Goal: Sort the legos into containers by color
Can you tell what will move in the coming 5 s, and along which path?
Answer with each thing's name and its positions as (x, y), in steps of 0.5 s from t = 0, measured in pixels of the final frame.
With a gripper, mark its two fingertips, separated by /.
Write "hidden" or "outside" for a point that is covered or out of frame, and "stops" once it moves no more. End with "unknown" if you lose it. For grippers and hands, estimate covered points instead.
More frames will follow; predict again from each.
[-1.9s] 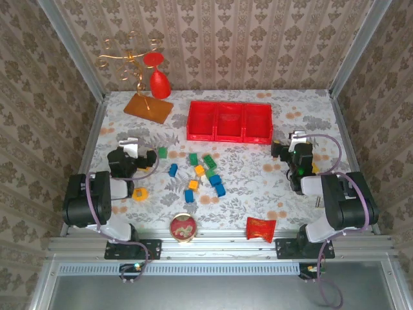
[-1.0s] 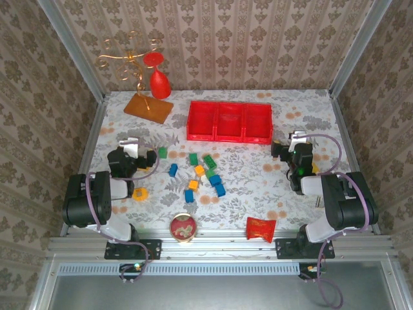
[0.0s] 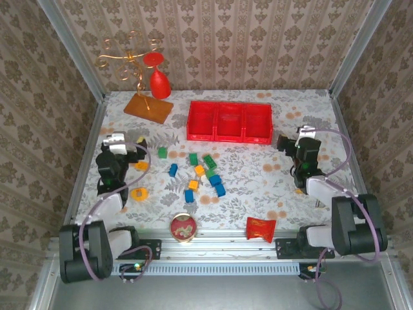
square orange lego brick: (139, 194) (140, 194) (141, 194) hidden (148, 193) (149, 193) (149, 192) (148, 192) hidden hidden hidden
robot's left gripper: (116, 137)/(140, 137) (108, 155)/(129, 145) (121, 185)/(142, 173) (127, 203)/(149, 191) (137, 195)/(156, 185) (140, 190)/(155, 183) (141, 191)/(152, 186) (144, 184)/(154, 180) (165, 143)/(175, 141) (187, 120)/(197, 120) (193, 118)/(202, 119)
robot's right gripper: (285, 136)/(309, 139) (291, 137)/(315, 144) (287, 141)/(310, 149) (286, 142)/(309, 151) (284, 142)/(307, 151) (284, 141)/(307, 150) (284, 141)/(306, 151) (284, 140)/(306, 150) (280, 143)/(302, 152) (279, 147)/(301, 156) (270, 148)/(294, 155)

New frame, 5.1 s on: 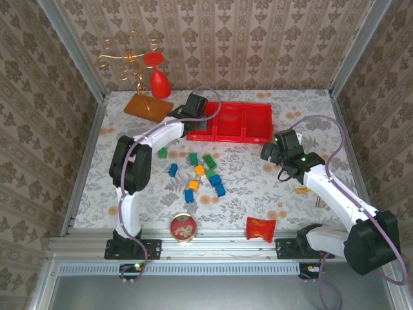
robot's left gripper: (193, 119)/(202, 121) (194, 118)/(203, 119) (192, 118)/(205, 120) (179, 117)/(199, 118) (144, 146)/(167, 141) (131, 170)/(153, 161) stops
robot's right gripper: (268, 150)/(292, 157) (264, 154)/(287, 160) (262, 155)/(285, 160) (252, 153)/(276, 156) (223, 153)/(247, 152) (195, 159)/(216, 155) (185, 164)/(204, 159) (184, 163)/(199, 159) (186, 162)/(197, 159) (188, 160)/(195, 158) (198, 139)/(205, 137)

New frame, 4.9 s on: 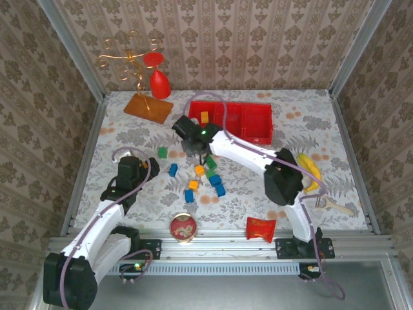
robot's right gripper: (192, 148)/(199, 146) (221, 125)/(228, 124) (226, 123)/(233, 121) (227, 124)/(233, 123) (227, 124)/(234, 123) (226, 123)/(235, 122) (227, 129)/(238, 126) (218, 157)/(234, 153) (215, 185)/(235, 179) (214, 193)/(235, 186) (215, 195)/(231, 189)

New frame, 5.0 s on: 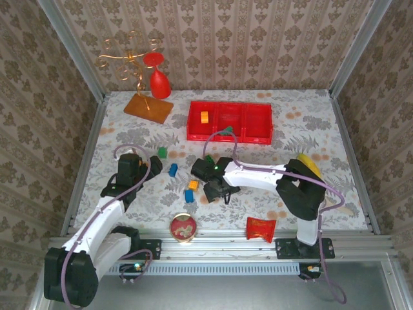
blue lego brick: hidden (220, 190) (221, 190) (234, 179) hidden hidden hidden hidden hidden (256, 123) (256, 123)
robot's left gripper: (136, 172)/(155, 161) (136, 172)/(155, 161) (136, 172)/(155, 161) (136, 172)/(155, 161) (139, 172)/(158, 162) (139, 172)/(158, 161) (136, 174)/(156, 163) (133, 175)/(152, 164) (130, 174)/(147, 164) (130, 173)/(146, 163) (129, 166)/(145, 157)
robot's right gripper: (215, 195)/(231, 189) (215, 192)/(227, 188) (218, 190)/(225, 188) (233, 175)/(240, 174) (252, 144)/(260, 144) (255, 126)/(262, 127) (252, 127)/(259, 128) (252, 127)/(263, 127) (253, 125)/(269, 126) (257, 134)/(281, 139) (261, 138)/(284, 144)

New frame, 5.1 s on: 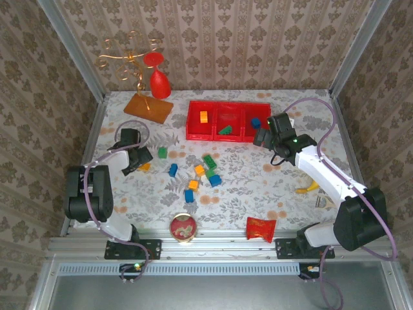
long orange lego brick: (143, 166) (143, 166) (142, 167) (142, 167) hidden hidden hidden (203, 127) (201, 131) stops
robot's left gripper: (130, 166)/(145, 157) (133, 167)/(147, 161) (135, 170)/(146, 165) (137, 169)/(144, 166) (139, 164)/(146, 161) (153, 148)/(160, 146) (186, 128)/(194, 127) (192, 121)/(201, 121) (189, 122)/(201, 122) (166, 131)/(189, 129) (142, 151)/(164, 144)
robot's right gripper: (261, 137)/(284, 144) (262, 136)/(285, 144) (262, 137)/(285, 144) (262, 137)/(285, 145) (265, 138)/(288, 146) (265, 140)/(288, 148) (265, 145)/(288, 153) (265, 145)/(287, 153) (260, 147)/(283, 154) (242, 149)/(266, 152) (218, 152)/(239, 150)

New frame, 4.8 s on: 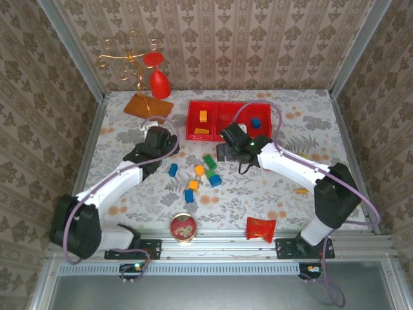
long green lego brick: (210, 161) (210, 161) (210, 161) (210, 161) (210, 161) (210, 162) (209, 162) (209, 162) (210, 161) (215, 157) (222, 146)
robot's left gripper: (148, 146)/(171, 140) (135, 156)/(157, 147) (131, 161)/(153, 151) stops
robot's right gripper: (224, 152)/(247, 151) (209, 153)/(229, 149) (206, 154)/(223, 149) (204, 162)/(219, 156) (205, 162)/(218, 157) (207, 161)/(219, 157) (205, 163)/(220, 158) (204, 164)/(219, 158) (204, 164)/(217, 158) (213, 160)/(219, 157) (217, 143)/(223, 140)

